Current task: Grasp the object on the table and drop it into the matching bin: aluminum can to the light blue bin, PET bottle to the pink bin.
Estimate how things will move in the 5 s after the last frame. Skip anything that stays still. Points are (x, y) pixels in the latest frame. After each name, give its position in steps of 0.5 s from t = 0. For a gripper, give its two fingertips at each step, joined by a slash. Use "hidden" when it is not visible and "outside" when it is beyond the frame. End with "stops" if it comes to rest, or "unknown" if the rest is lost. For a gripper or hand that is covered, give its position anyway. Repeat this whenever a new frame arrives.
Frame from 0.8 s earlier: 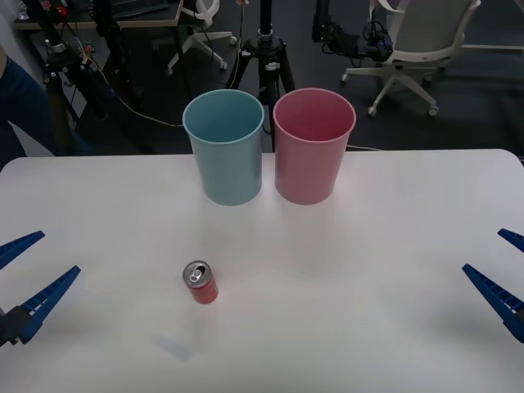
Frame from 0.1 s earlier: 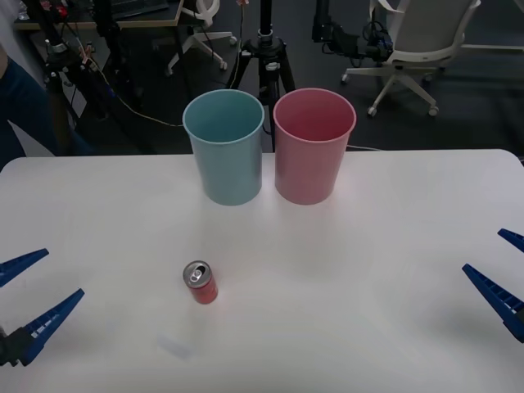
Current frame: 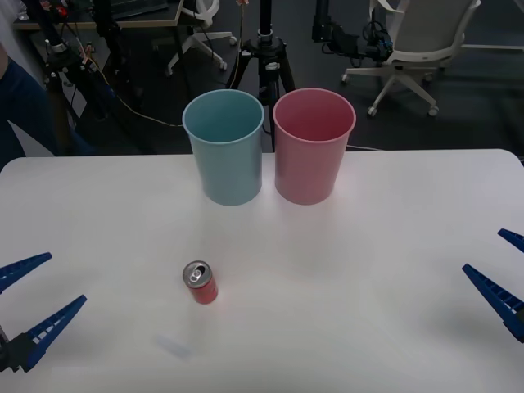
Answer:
red aluminum can: (201, 282) (201, 282) (201, 282) (201, 282) (201, 282) (200, 282) (200, 282) (199, 282) (187, 275) (164, 253) (139, 219)
robot's left gripper: (80, 297)/(48, 258) (91, 327)/(64, 278) (136, 333)/(115, 283) (170, 325)/(148, 278) (194, 300)/(168, 259) (216, 292)/(189, 254) (225, 292)/(199, 255) (215, 277)/(209, 269) (209, 269)/(207, 266) (164, 250)/(162, 248) (139, 229)/(137, 227)

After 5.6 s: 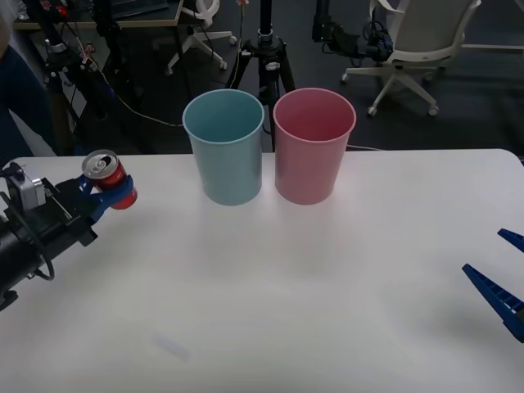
red aluminum can: (110, 179) (127, 127) (178, 91) (205, 75) (214, 73) hidden hidden hidden hidden hidden hidden
robot's left gripper: (127, 171)/(124, 168) (138, 117)/(136, 115) (198, 83)/(196, 81) (221, 66)/(219, 65) (229, 67)/(227, 66) (243, 74)/(215, 57) (248, 75)/(211, 54) (230, 79)/(196, 56) (186, 111)/(154, 83) (139, 162)/(109, 130) (119, 224)/(83, 191)

